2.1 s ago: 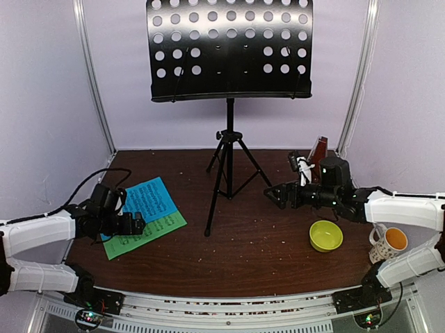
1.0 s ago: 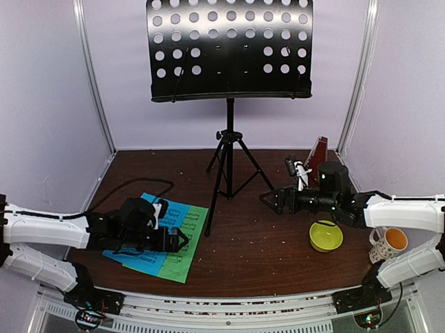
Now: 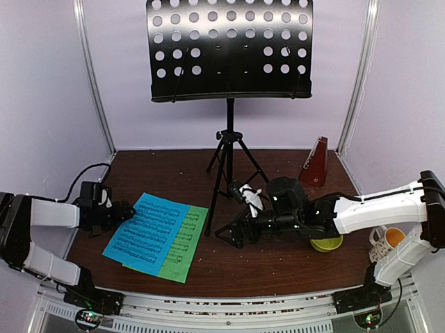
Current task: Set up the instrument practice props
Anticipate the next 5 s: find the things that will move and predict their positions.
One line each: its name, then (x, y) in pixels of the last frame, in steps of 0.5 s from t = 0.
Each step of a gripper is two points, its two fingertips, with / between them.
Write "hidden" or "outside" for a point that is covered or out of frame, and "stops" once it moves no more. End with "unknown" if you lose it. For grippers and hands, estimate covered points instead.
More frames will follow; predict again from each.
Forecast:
blue sheet music: (147, 232) (172, 242) (173, 242) (174, 242) (173, 243) (173, 243) (172, 243) (170, 241) (165, 232) (161, 223) (168, 218)
robot's left gripper: (120, 222)/(136, 212) (144, 233)/(158, 227) (134, 234)/(147, 227) (148, 236)/(157, 232) (148, 232)/(155, 229) (150, 231)/(156, 228) (152, 235)/(159, 232) (152, 227)/(152, 227) (147, 217)/(147, 217) (145, 208)/(145, 208) (147, 206)/(147, 206)
robot's right gripper: (216, 234)/(234, 219) (215, 238)/(232, 223) (210, 244)/(223, 234) (203, 259)/(213, 252) (199, 257)/(209, 252) (199, 258)/(209, 252) (198, 257)/(208, 252) (198, 258)/(209, 251) (204, 248)/(217, 234) (210, 246)/(224, 227) (216, 242)/(228, 219)

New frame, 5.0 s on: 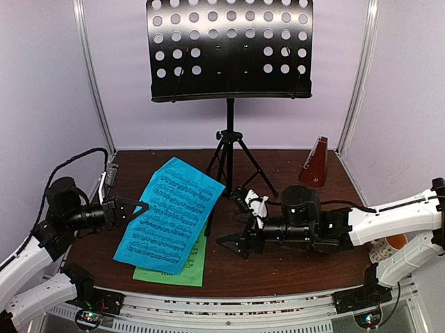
blue sheet music: (169, 217) (174, 219) (176, 222) (187, 239) (211, 270) (218, 282) (214, 275) (212, 253) (216, 217) (223, 176) (229, 153)
robot's left gripper: (147, 206)/(147, 206) (149, 208)/(149, 208) (151, 209)/(151, 209) (174, 221)/(174, 221) (212, 246)/(212, 246) (224, 258)/(224, 258) (225, 259)/(225, 259) (195, 219)/(195, 228) (164, 193)/(162, 212) (156, 179)/(153, 200) (180, 191)/(175, 219)
robot's right gripper: (216, 242)/(229, 218) (226, 243)/(237, 216) (228, 244)/(238, 216) (236, 224)/(243, 190) (230, 242)/(230, 213) (234, 258)/(231, 237) (233, 255)/(233, 250) (242, 243)/(242, 243) (254, 211)/(254, 211) (274, 184)/(274, 184) (281, 171)/(281, 171)

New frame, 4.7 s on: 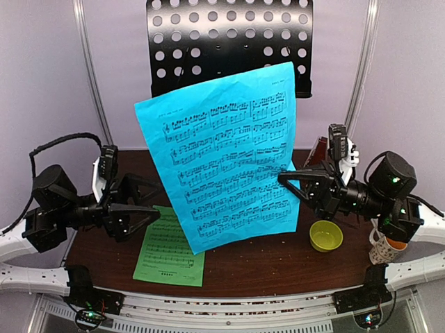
blue sheet music: (226, 157) (230, 151) (232, 149) (232, 147) (228, 147) (229, 154) (244, 158) (266, 117) (291, 58) (270, 39) (257, 37)
robot's left gripper: (165, 186)/(160, 212) (182, 188)/(176, 218) (184, 187)/(177, 219) (187, 187)/(179, 220) (197, 177)/(198, 190) (200, 171)/(200, 171) (209, 178)/(209, 178) (180, 130)/(189, 137) (149, 60)/(163, 61) (176, 63)/(192, 66) (182, 66)/(192, 67)
robot's right gripper: (280, 175)/(280, 175) (282, 170)/(282, 170) (283, 169)/(283, 169) (284, 165)/(284, 165) (276, 168)/(276, 168) (273, 178)/(274, 169) (273, 160)/(274, 157) (297, 115)/(297, 115) (318, 49)/(318, 49) (293, 18)/(294, 18) (281, 15)/(281, 15)

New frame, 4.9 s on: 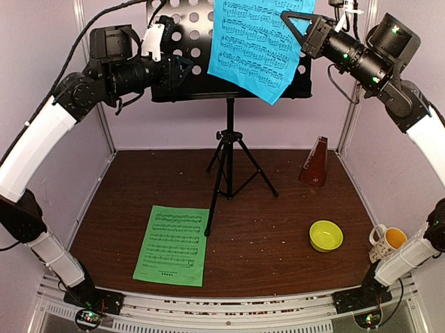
blue sheet music: (259, 36) (254, 39) (242, 37) (220, 39) (203, 43) (197, 45) (195, 51) (192, 51) (191, 44) stops
robot's left gripper: (179, 64)/(192, 66) (189, 68)/(189, 69) (187, 67)/(188, 67) (193, 68)/(194, 68) (195, 68)/(195, 69) (195, 68)/(196, 68) (188, 67)/(198, 71) (173, 56)/(190, 62) (167, 5)/(185, 7) (174, 16)/(194, 18) (147, 10)/(172, 10)
robot's right gripper: (284, 14)/(284, 14) (278, 18)/(278, 18) (265, 16)/(266, 16) (241, 23)/(241, 23) (226, 27)/(226, 27) (218, 31)/(221, 28) (215, 34)/(230, 20) (222, 25)/(243, 10) (234, 27)/(258, 13) (264, 37)/(288, 26) (272, 84)/(294, 72)

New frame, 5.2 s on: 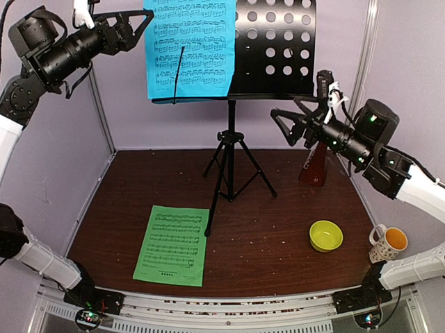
blue sheet music: (190, 41) (190, 41) (190, 41) (190, 41) (189, 41) (178, 40) stops
green sheet music: (172, 245) (172, 245) (172, 245) (172, 245) (171, 245) (158, 246) (156, 247) stops
black music stand: (232, 88) (232, 88) (232, 88) (232, 88) (231, 88) (223, 90) stops
robot's left gripper: (128, 15)/(154, 15) (136, 121)/(160, 129) (169, 178)/(190, 186) (206, 183)/(226, 190) (205, 184)/(224, 189) (191, 186)/(209, 190) (165, 184)/(187, 187) (115, 210)/(132, 199) (122, 215)/(134, 203) (133, 215)/(139, 208) (126, 217)/(134, 210)
robot's right gripper: (273, 112)/(295, 99) (259, 158)/(277, 150) (247, 168)/(260, 159) (244, 167)/(255, 158) (243, 167)/(251, 161) (246, 178)/(249, 176) (249, 181)/(255, 176) (247, 186)/(257, 182) (237, 203)/(254, 195) (242, 195)/(258, 188) (240, 195)/(253, 188)

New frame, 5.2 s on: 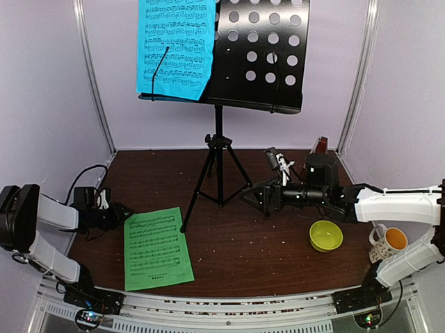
green sheet music: (156, 250) (151, 241) (136, 220) (150, 216) (175, 231) (186, 236) (203, 206) (228, 175) (253, 161) (275, 171) (284, 172)
robot's left gripper: (127, 217)/(133, 212) (128, 207)/(128, 207) (123, 168)/(123, 168) (147, 185)/(147, 185) (179, 196)/(179, 197) (189, 190)/(189, 190) (165, 161)/(170, 177) (150, 160)/(162, 174) (161, 160)/(169, 181) (162, 177)/(177, 207) (196, 194)/(220, 231)
robot's right gripper: (240, 196)/(253, 188) (243, 193)/(255, 183) (243, 190)/(254, 171) (228, 205)/(237, 167) (203, 227)/(208, 192) (199, 211)/(202, 203) (226, 187)/(226, 187) (280, 144)/(280, 143) (301, 125)/(301, 125) (310, 112)/(310, 112) (318, 104)/(318, 104)

